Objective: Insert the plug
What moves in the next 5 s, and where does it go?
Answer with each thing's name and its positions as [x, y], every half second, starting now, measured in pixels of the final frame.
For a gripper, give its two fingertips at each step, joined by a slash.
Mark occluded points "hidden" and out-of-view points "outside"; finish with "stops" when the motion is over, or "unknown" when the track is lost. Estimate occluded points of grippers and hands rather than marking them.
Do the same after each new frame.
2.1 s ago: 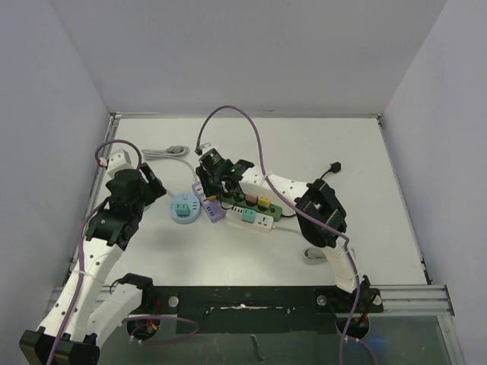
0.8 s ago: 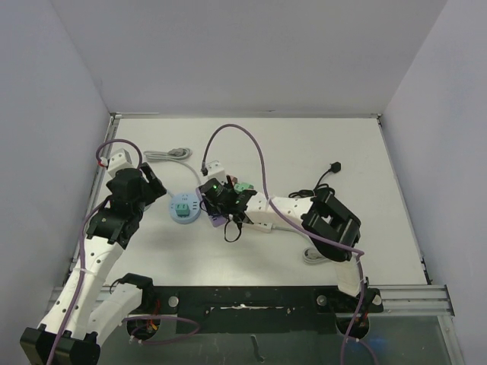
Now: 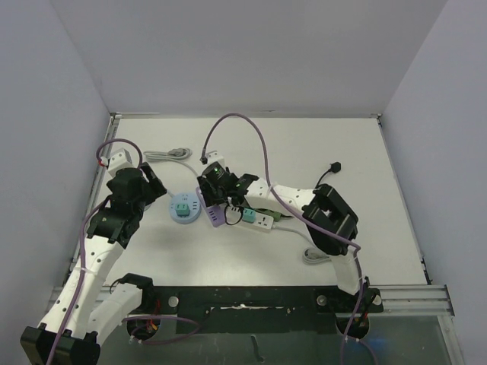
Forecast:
pink plug adapter: hidden [230, 180] [230, 180] [230, 180] [230, 180] [222, 179] [214, 178] [209, 179] [213, 171] [217, 165] hidden
robot's left gripper: [142, 190]/[159, 182] [142, 190]/[159, 181] [142, 190]/[159, 182] [149, 188]/[172, 179] [174, 188]/[194, 183] [185, 171]/[206, 167] [203, 172]/[221, 170] [205, 180]/[219, 181] [208, 175]/[218, 176] [212, 173]/[222, 174] [232, 192]/[240, 197]
robot's right gripper: [206, 199]/[217, 195] [209, 203]/[214, 201] [207, 201]/[215, 198] [213, 171]/[230, 167] [245, 181]/[257, 180] [234, 183]/[244, 182] [228, 177]/[237, 176] [246, 176]/[255, 176] [247, 172]/[257, 173] [244, 172]/[257, 171] [232, 189]/[241, 189]

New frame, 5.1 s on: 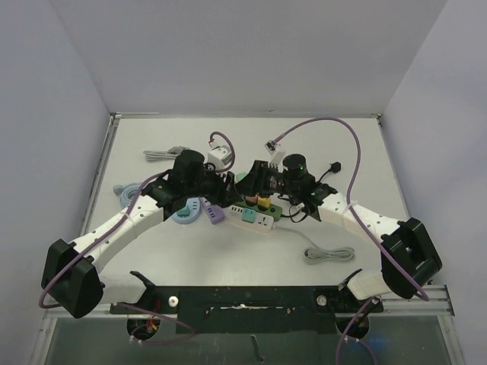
pink plug adapter: hidden hidden [243, 196] [242, 199] [238, 199] [219, 188] [211, 178] hidden hidden [184, 186] [185, 190]
robot's left gripper: [232, 191]/[240, 197] [226, 184]/[241, 196] [239, 202]/[243, 208] [242, 207]/[243, 210] [239, 204]/[241, 208] [216, 190]/[218, 195] [205, 177]/[207, 182] [186, 180]/[187, 186] [177, 191]/[177, 196] [180, 187]/[179, 193] [182, 187]/[181, 192]
robot's right gripper: [233, 190]/[239, 190] [242, 193]/[245, 192] [245, 206]/[245, 201] [243, 207]/[242, 202] [242, 200]/[245, 187] [259, 183]/[268, 175] [274, 184]/[286, 182] [280, 180]/[293, 181] [285, 181]/[298, 182] [287, 181]/[300, 182] [289, 183]/[303, 185]

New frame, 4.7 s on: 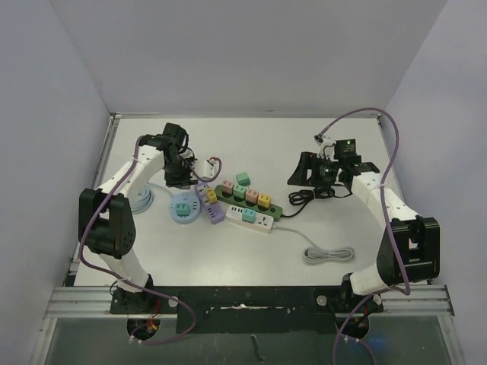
pink plug adapter: [184, 186] [186, 193] stops
robot's left gripper: [182, 182]/[181, 187] [182, 190]/[182, 195] [180, 193]/[180, 198] [181, 191]/[180, 196] [182, 187]/[181, 192] [184, 187]/[183, 192] [182, 192]/[182, 197] [182, 186]/[182, 191] [181, 190]/[181, 195] [182, 193]/[181, 198] [181, 188]/[181, 193]

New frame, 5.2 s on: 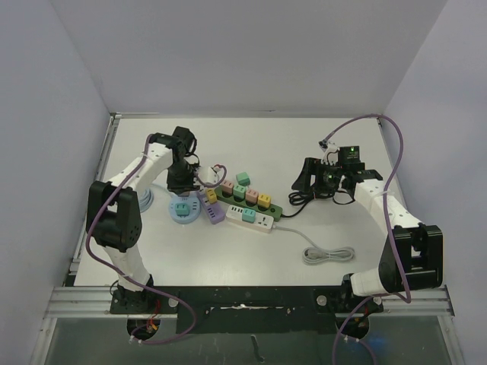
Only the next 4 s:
robot's left gripper: [181, 189]/[180, 194] [181, 192]/[180, 197] [182, 192]/[182, 197] [183, 194]/[183, 198] [183, 194]/[182, 199] [182, 189]/[181, 194] [186, 161]/[188, 179] [163, 151]/[185, 158] [136, 181]/[159, 175]
robot's right gripper: [292, 187]/[306, 189] [292, 188]/[306, 189] [293, 189]/[307, 191] [294, 189]/[308, 191] [296, 189]/[310, 191] [300, 189]/[314, 192] [300, 185]/[314, 187] [312, 177]/[329, 182] [335, 184]/[357, 194]

